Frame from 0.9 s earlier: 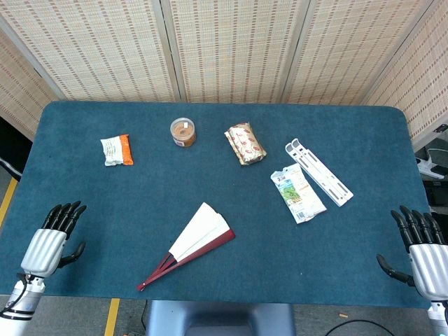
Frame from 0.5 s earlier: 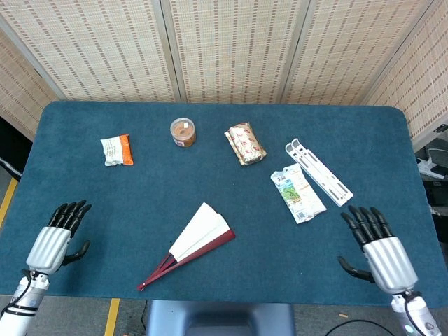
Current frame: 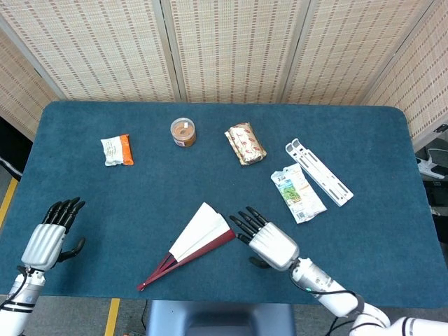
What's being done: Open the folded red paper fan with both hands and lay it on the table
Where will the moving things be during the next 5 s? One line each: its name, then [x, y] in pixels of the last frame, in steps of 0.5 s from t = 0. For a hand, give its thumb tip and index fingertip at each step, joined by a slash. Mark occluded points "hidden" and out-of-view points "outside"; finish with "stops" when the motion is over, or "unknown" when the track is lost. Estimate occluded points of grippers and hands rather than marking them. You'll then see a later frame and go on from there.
red and white paper fan: [194, 242] [194, 242] [194, 242] [194, 242] [191, 240] [187, 229] [159, 207] [137, 190] [130, 182] [127, 180] [122, 174]
left robot hand: [84, 239]/[85, 202] [84, 237]/[85, 200] [85, 237]/[86, 200] [83, 236]/[84, 199] [81, 234]/[82, 198] [85, 235]/[85, 198] [102, 234]/[103, 195] [117, 220]/[117, 184] [126, 202]/[123, 170] [121, 189]/[120, 176] [126, 184]/[123, 173]
right robot hand: [250, 259]/[230, 216] [218, 251]/[200, 223] [206, 245]/[199, 236] [204, 247]/[197, 238] [198, 244]/[192, 234] [188, 224]/[181, 213] [173, 195]/[166, 184] [170, 172]/[166, 163] [170, 164]/[168, 157] stops

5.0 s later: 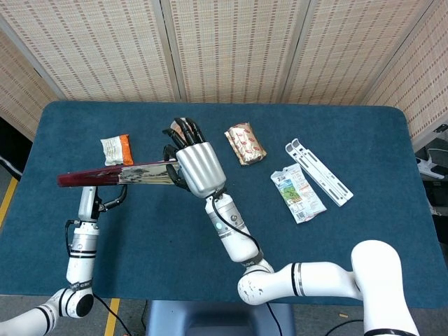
red and white paper fan: [122, 174] [125, 181] [126, 175] [143, 162] [153, 162] [153, 165] [148, 185] [141, 223] [139, 227] stops
left robot hand: [126, 184]/[123, 173] [125, 188]/[122, 172] [118, 186]/[115, 178] [114, 182]/[111, 176] [102, 174]/[100, 169] [98, 176]/[97, 167] [99, 195]/[95, 186] [97, 225]/[100, 178] [96, 234]/[106, 194] [79, 226]/[87, 196] [82, 230]/[86, 197]
right robot hand: [168, 165]/[166, 158] [168, 165]/[166, 158] [171, 162]/[169, 155] [196, 147]/[194, 139] [212, 150]/[210, 142] [216, 160]/[214, 153] [225, 193]/[219, 186] [240, 225]/[227, 193] [253, 233]/[237, 200] [270, 234]/[256, 195] [317, 236]/[316, 193]

